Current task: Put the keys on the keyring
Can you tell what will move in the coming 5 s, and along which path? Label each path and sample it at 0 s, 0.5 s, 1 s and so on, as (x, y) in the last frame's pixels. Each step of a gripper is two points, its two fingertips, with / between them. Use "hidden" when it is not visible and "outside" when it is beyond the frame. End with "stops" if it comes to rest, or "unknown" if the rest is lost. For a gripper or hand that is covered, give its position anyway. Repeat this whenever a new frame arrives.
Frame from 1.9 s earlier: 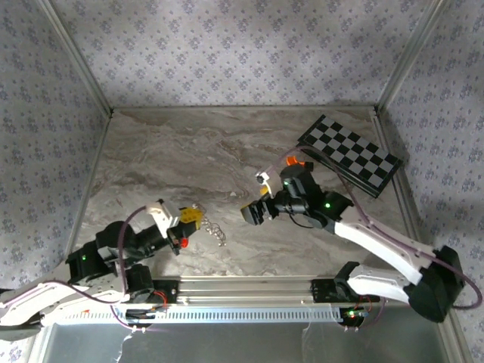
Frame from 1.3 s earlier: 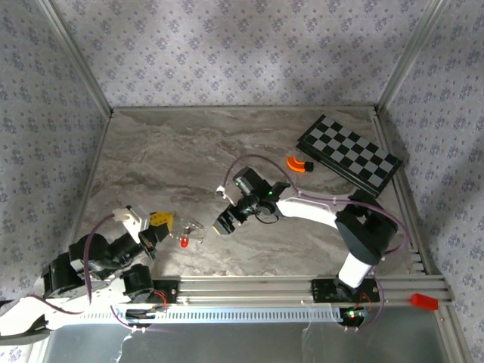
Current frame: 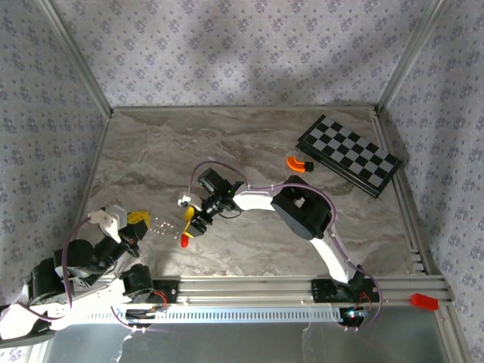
key with red tag: (185, 239) (185, 239) (185, 239) (185, 239) (188, 241) (206, 239) (225, 237) (231, 240) stops
robot's right gripper: (185, 233)/(186, 221) (184, 235)/(184, 225) (185, 233)/(185, 228) (187, 234)/(187, 230) (192, 234)/(192, 234) (212, 236)/(212, 236) (231, 237)/(231, 236) (239, 239)/(239, 239) (236, 233)/(245, 224) (239, 240)/(252, 228) (241, 244)/(247, 238)

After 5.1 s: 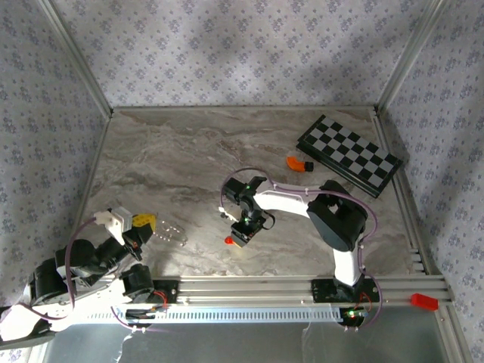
metal plate with keyrings: (168, 231) (164, 230) (163, 230) (166, 231) (171, 232) (179, 233) (200, 239) (209, 242) (211, 240) (209, 238) (208, 242)
key with red tag: (233, 240) (233, 240) (234, 241) (237, 244) (236, 234) (217, 221) (222, 234) (225, 229) (221, 230) (216, 225) (215, 228)
robot's left gripper: (153, 216)/(153, 216) (154, 216)/(154, 216) (153, 216)/(153, 216) (153, 215)/(153, 215) (156, 216)/(156, 216) (172, 221)/(172, 221) (194, 226)/(195, 226) (202, 228)/(202, 228) stops
robot's right gripper: (241, 244)/(247, 239) (239, 241)/(243, 237) (240, 241)/(242, 239) (245, 248)/(245, 248) (231, 233)/(231, 233) (217, 216)/(217, 216) (223, 228)/(223, 228) (226, 225)/(226, 224) (222, 226)/(222, 225) (218, 222)/(218, 221) (215, 224)/(215, 224)

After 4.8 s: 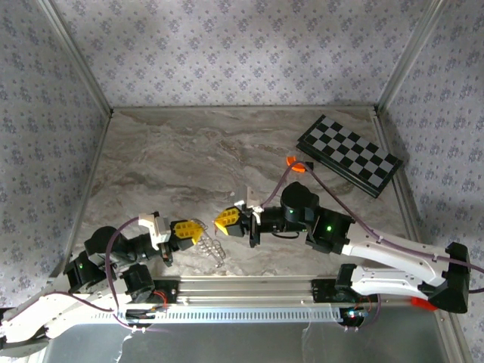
key with red tag: (216, 228) (213, 230) (212, 230) (211, 230) (209, 231) (209, 231) (208, 230) (205, 228) (207, 230) stops

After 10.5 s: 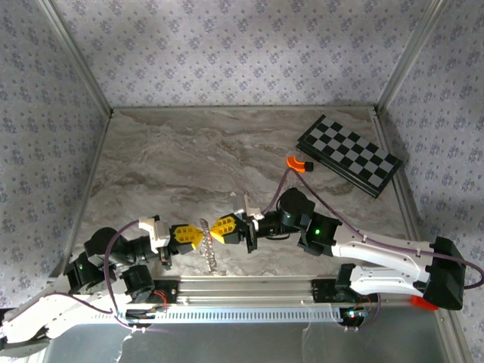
robot's left gripper: (203, 232)/(203, 232) (204, 232)/(204, 232) (204, 232)/(204, 232) (203, 232)/(203, 232) (204, 231)/(204, 231) (206, 231)/(206, 231) (208, 228)/(208, 229) (210, 227)/(211, 227) (212, 226)/(212, 226) stops

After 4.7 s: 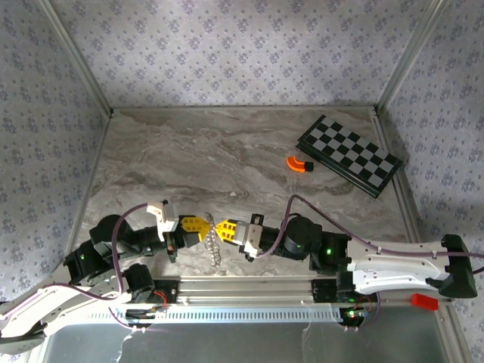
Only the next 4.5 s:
metal plate with keyrings: (213, 240) (213, 238) (215, 245) (216, 252) (215, 251) (216, 250) (217, 252) (217, 253) (216, 250) (220, 238)
key with red tag: (214, 234) (215, 234) (216, 239) (217, 245) (218, 244) (218, 244) (219, 243) (219, 243) (216, 244) (221, 233)
robot's left gripper: (210, 224)/(210, 224) (210, 222)/(210, 222) (212, 223)/(212, 223) (212, 233)/(212, 233) (212, 237)/(212, 237) (213, 237)/(213, 237) (214, 237)/(214, 237) (214, 237)/(214, 237) (214, 236)/(214, 236) (216, 227)/(217, 230)
robot's right gripper: (217, 228)/(217, 228) (217, 230)/(217, 230) (230, 226)/(234, 212) (233, 236)/(233, 224) (224, 242)/(223, 235) (222, 240)/(221, 232) (220, 240)/(219, 233) (220, 243)/(219, 235) (217, 240)/(217, 240) (222, 230)/(222, 229)

